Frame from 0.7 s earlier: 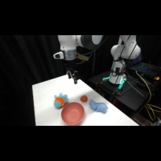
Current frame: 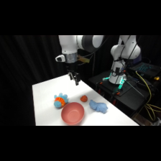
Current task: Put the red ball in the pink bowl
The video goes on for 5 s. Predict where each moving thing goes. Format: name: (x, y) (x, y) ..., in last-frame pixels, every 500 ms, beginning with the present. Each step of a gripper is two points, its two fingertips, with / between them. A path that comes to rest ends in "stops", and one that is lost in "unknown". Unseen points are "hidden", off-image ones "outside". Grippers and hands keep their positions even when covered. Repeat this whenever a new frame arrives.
red knobbly ball: (84, 99) (84, 99) (84, 99) (84, 99) (84, 99) (84, 99) (83, 98) (80, 97) (77, 97) (73, 104) (70, 107)
black robot gripper: (71, 80)/(77, 85) (76, 83)/(81, 89) (80, 87)/(86, 93) (83, 91)/(88, 96) (83, 94)/(87, 98) (83, 97)/(87, 100) (82, 96)/(85, 99) (80, 95)/(82, 98) (77, 94)/(80, 98) (72, 101)/(76, 105) (69, 104)/(73, 107)

